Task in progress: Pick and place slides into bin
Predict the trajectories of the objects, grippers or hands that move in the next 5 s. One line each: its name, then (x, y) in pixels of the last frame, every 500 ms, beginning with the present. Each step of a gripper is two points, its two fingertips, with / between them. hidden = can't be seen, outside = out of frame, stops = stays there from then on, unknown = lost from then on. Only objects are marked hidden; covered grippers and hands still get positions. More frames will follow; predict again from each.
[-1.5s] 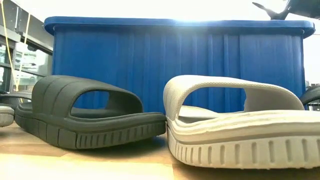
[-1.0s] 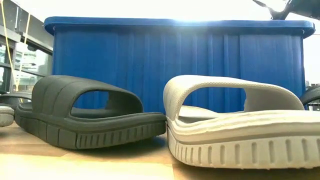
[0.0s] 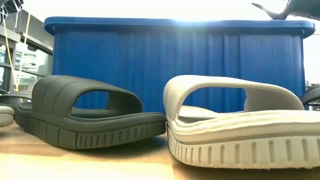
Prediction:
beige slide sandal: (5, 116) (5, 116) (5, 116) hidden hidden (7, 12) hidden hidden hidden (139, 3) (139, 3)
right gripper: (251, 3)/(269, 25) (251, 4)/(269, 25) (251, 5)/(269, 26) (250, 6)/(269, 27) (252, 5)/(270, 26) (258, 0)/(274, 22) (258, 0)/(274, 22) outside outside outside outside

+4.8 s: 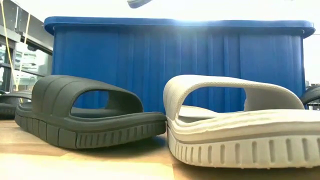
right gripper: outside outside outside outside outside outside (208, 21)/(217, 26) (205, 22)/(215, 27) (202, 24)/(213, 29) (202, 31)/(213, 35) (198, 39)/(207, 42)

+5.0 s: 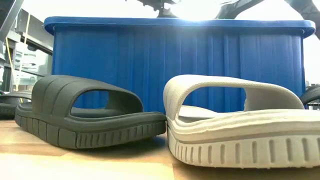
left gripper: (178, 18)/(176, 4) (176, 18)/(174, 5) (174, 17)/(174, 7) (174, 17)/(175, 10) (174, 17)/(176, 11) (174, 17)/(176, 11) (174, 17)/(175, 11) (174, 17)/(175, 11) (174, 17)/(175, 11) (172, 18)/(173, 8) outside
right gripper: (198, 39)/(207, 42) (195, 41)/(205, 44) (193, 41)/(205, 44) (194, 35)/(208, 39) (196, 27)/(211, 33) (207, 31)/(221, 36) (215, 36)/(230, 41) (214, 37)/(229, 42) (213, 34)/(227, 39) (205, 26)/(220, 31) outside

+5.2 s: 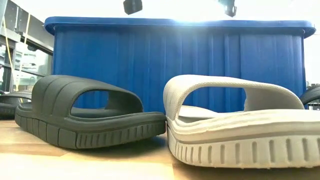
beige slide sandal: (242, 123) (242, 123) (242, 123) (242, 123) (242, 123) (242, 123) (242, 123) (242, 123) (242, 123) (242, 121) (243, 112)
right gripper: outside outside outside outside outside outside outside (233, 29)/(299, 19) (221, 51)/(269, 70) (212, 71)/(240, 105) (220, 71)/(239, 91)

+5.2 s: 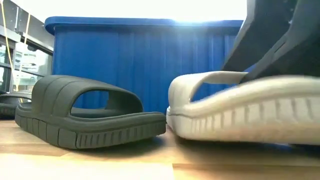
beige slide sandal: (244, 109) (243, 122) (243, 89) hidden hidden hidden hidden hidden hidden hidden hidden
right gripper: (223, 71)/(239, 85) (220, 80)/(239, 102) (214, 56)/(231, 73) outside outside outside outside outside outside outside outside

